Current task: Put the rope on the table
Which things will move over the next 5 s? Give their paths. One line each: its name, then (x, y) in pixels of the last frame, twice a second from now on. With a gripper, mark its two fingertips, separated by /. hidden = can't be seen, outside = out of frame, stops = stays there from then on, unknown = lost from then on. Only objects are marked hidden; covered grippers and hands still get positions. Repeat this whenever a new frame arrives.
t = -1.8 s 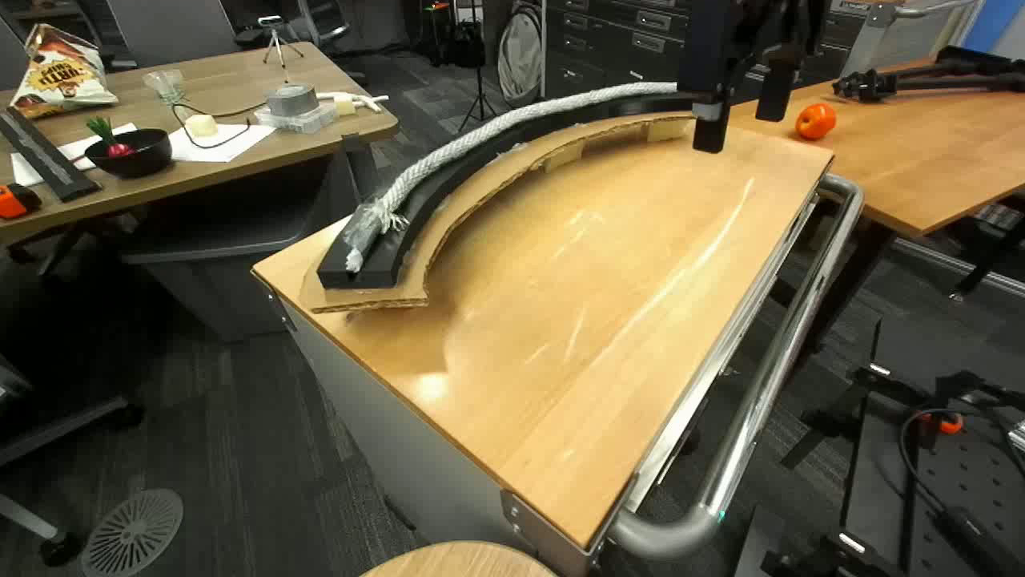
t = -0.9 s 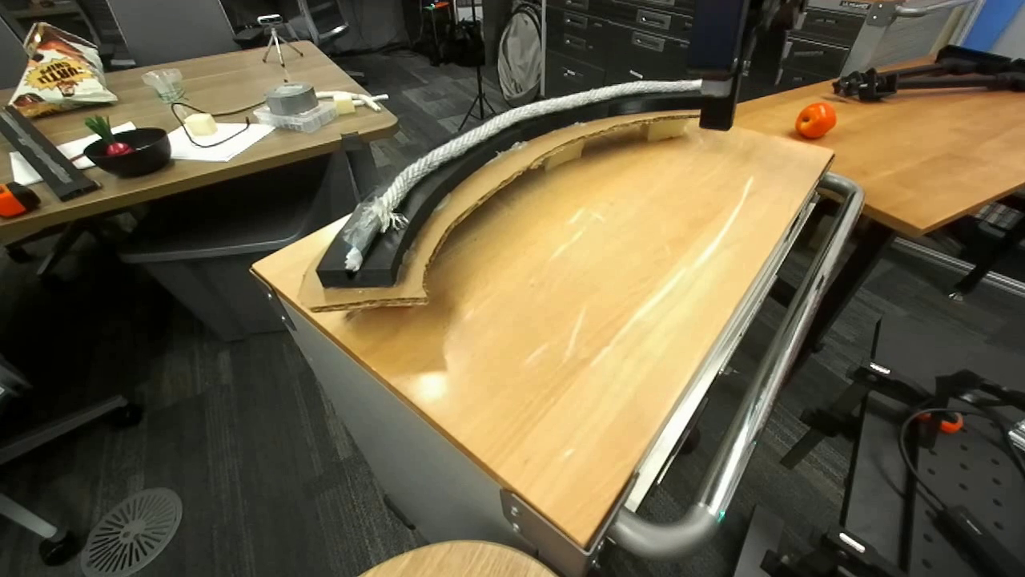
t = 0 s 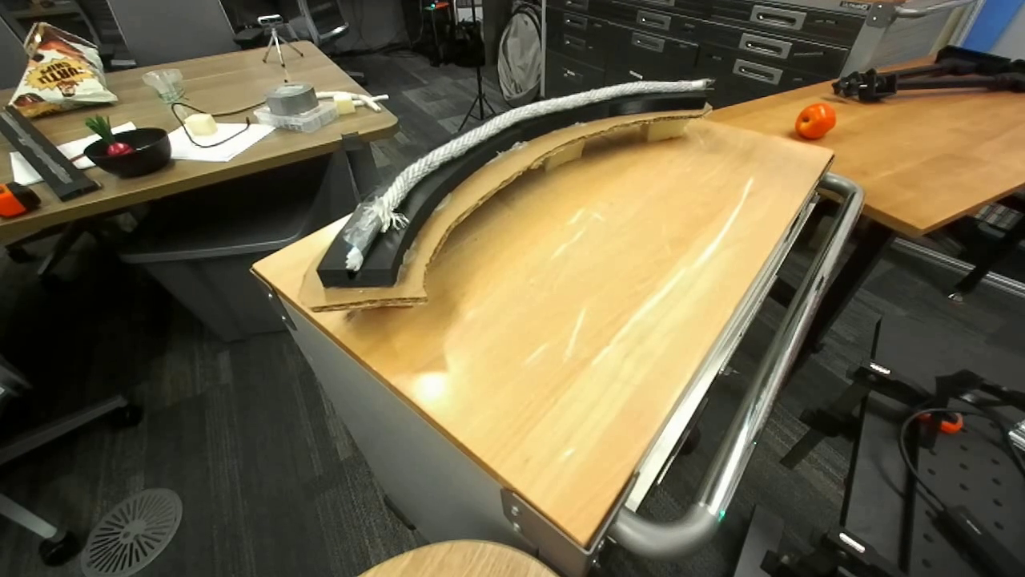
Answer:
gripper: outside outside outside outside outside outside (371, 64)/(452, 76) (365, 67)/(443, 80) (355, 187)/(422, 198) (350, 216)/(398, 223) (368, 227)/(380, 229)

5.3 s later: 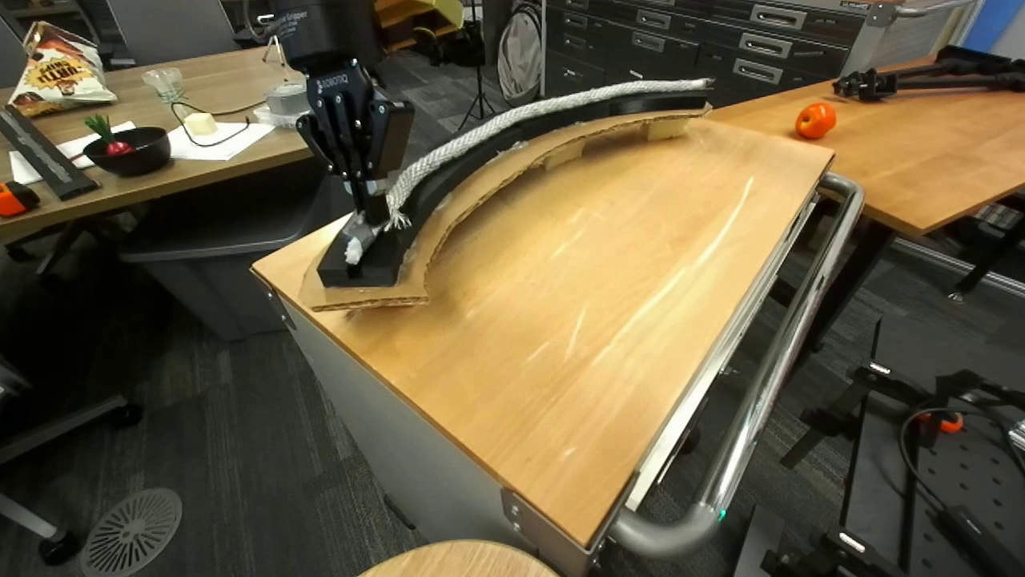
white braided rope: (485, 131) (494, 132) (508, 189) (531, 189) (554, 189) (565, 192) (579, 222) stops
gripper: (376, 224)/(381, 224) (400, 193)/(405, 192) (413, 294)/(416, 294) (400, 296)/(403, 299) (539, 293)/(544, 297) (587, 279)/(605, 288) (571, 188)/(624, 234) (636, 138)/(690, 199) (644, 155)/(707, 209) (636, 139)/(703, 177) (634, 134)/(707, 169)

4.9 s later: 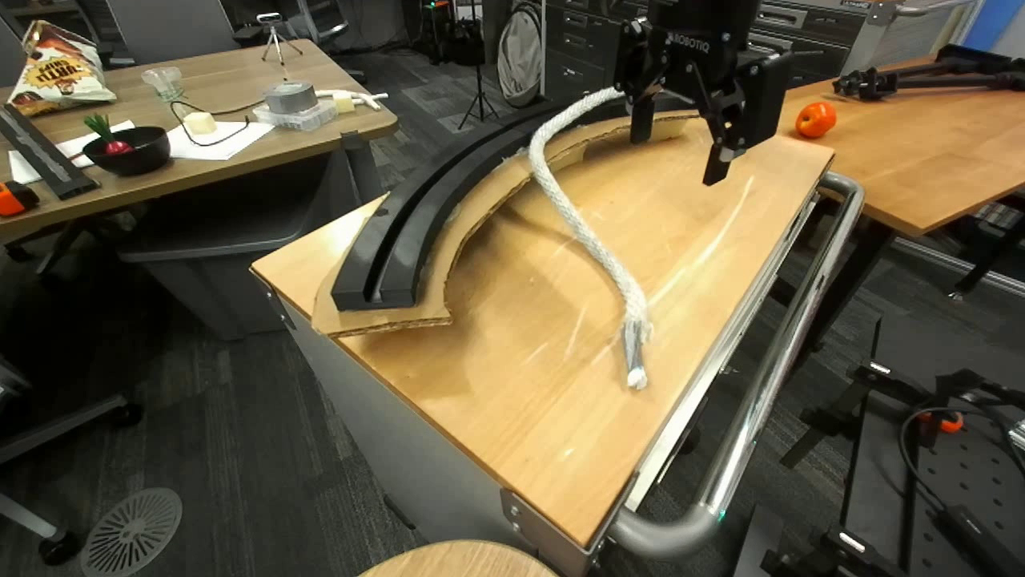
gripper: (641, 145)/(709, 182) (642, 95)/(714, 126) (651, 90)/(717, 122) (639, 34)/(696, 66) (628, 30)/(677, 59) (634, 41)/(683, 66) (622, 63)/(665, 80) (617, 81)/(637, 90) (619, 90)/(633, 95) (625, 97)/(629, 98) (632, 85)/(635, 87)

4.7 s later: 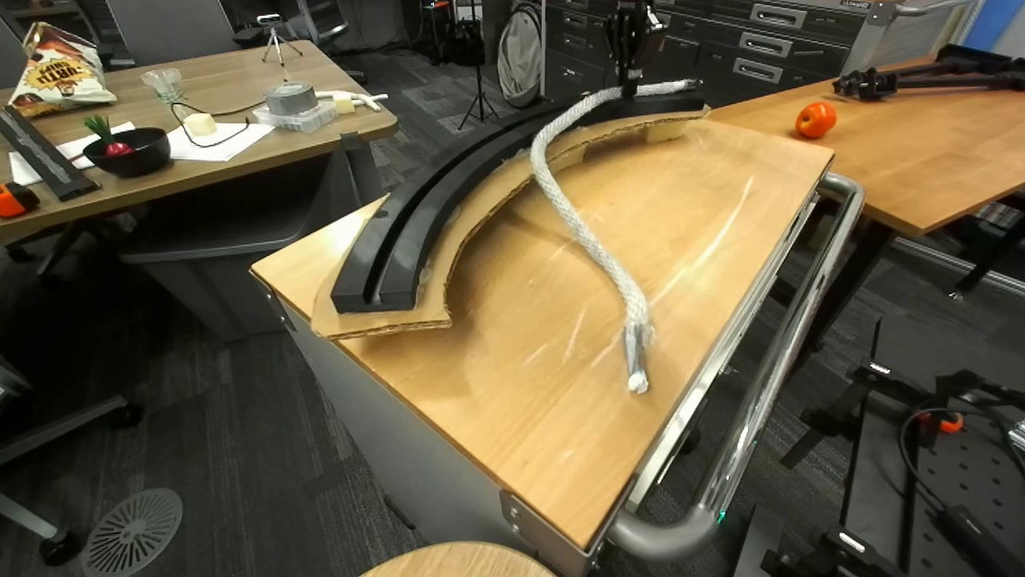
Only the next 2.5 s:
white braided rope: (583, 228) (598, 213) (613, 199) (616, 217) (618, 236) (618, 236)
gripper: (626, 97)/(630, 98) (644, 72)/(647, 73) (719, 86)/(723, 86) (713, 144)/(716, 144) (693, 146)/(704, 151) (721, 7)/(750, 26)

